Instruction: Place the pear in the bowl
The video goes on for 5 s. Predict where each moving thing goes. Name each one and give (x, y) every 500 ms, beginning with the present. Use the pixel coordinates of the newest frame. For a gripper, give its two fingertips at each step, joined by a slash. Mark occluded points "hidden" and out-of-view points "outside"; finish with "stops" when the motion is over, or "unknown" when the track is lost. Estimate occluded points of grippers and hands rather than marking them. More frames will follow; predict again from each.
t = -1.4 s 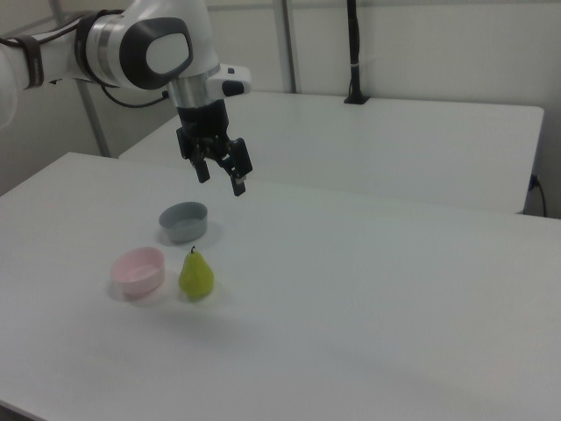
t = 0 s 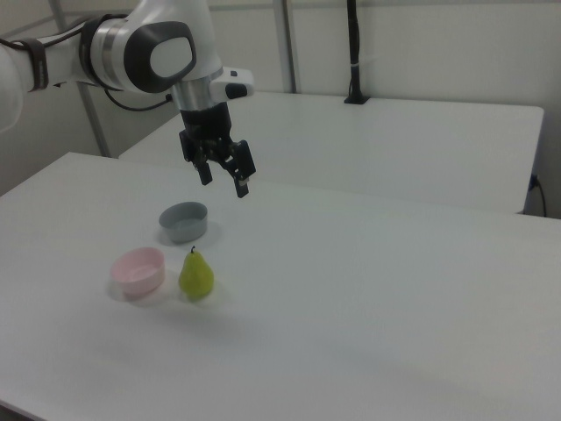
green pear: (196, 275) (196, 275) (196, 275) (196, 275) (197, 276) (197, 276) (196, 269) (188, 239) (180, 209) (160, 216) (137, 233)
gripper: (243, 194)/(210, 183) (225, 188)/(190, 179) (193, 203)/(158, 197) (201, 240)/(166, 238) (208, 262)/(171, 262) (209, 272)/(174, 274) (212, 275)/(186, 277) (218, 241)/(191, 243) (203, 202)/(174, 203) (152, 205)/(125, 207) (143, 231)/(117, 233)

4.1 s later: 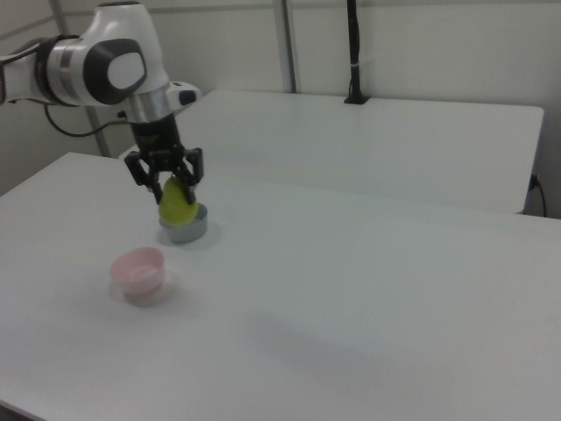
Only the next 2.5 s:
green pear: (178, 203) (155, 220) (133, 237) (135, 246) (138, 255) (141, 262)
gripper: (193, 201)/(165, 202) (150, 210)/(123, 212) (144, 236)/(118, 238) (149, 254)/(124, 256) (153, 244)/(116, 247) (171, 197)/(134, 196)

